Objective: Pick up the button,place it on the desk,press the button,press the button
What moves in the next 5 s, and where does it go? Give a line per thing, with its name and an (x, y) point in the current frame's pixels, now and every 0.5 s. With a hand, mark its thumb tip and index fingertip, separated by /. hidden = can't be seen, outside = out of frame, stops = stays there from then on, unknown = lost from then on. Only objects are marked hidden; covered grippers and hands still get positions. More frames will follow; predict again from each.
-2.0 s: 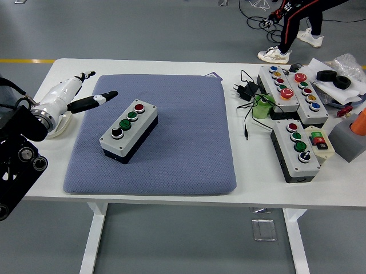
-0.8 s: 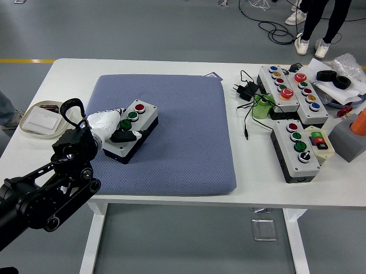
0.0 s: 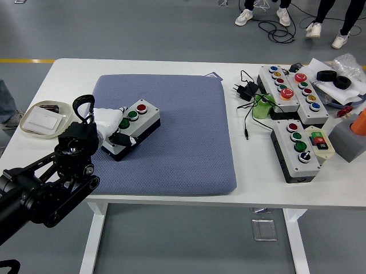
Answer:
grey push-button control box: (130, 130) (144, 131) (167, 135) (174, 136) (171, 138) (171, 138) (170, 141) (170, 143) (168, 143) (166, 140) (165, 138)
white and black robot hand: (139, 140)/(127, 108) (150, 140)/(144, 110) (168, 147)/(173, 112) (174, 148)/(184, 115) (170, 150)/(182, 118) (169, 150)/(183, 118) (168, 153)/(182, 122) (168, 155)/(182, 124) (164, 155)/(181, 123) (158, 151)/(178, 120) (155, 143)/(177, 114)

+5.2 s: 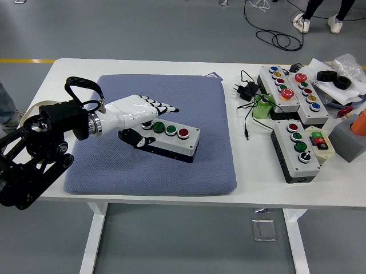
white and black robot hand: (154, 139)/(178, 110) (166, 156)/(186, 136) (160, 170)/(173, 149) (158, 157)/(171, 138) (160, 141)/(177, 126) (156, 140)/(174, 126) (153, 143)/(170, 130) (152, 145)/(169, 132) (160, 142)/(179, 127) (166, 142)/(186, 126) (166, 148)/(185, 132)

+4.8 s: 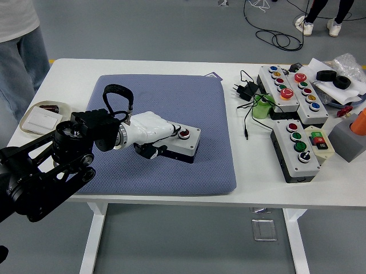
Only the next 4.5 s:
white and black robot hand: (166, 147)/(184, 130) (165, 148)/(185, 134) (163, 140)/(183, 122) (159, 87)/(166, 60) (115, 46)/(104, 24) (63, 37)/(70, 40) (58, 40)/(68, 44) (55, 41)/(66, 46) (53, 42)/(63, 47) (50, 43)/(60, 48)

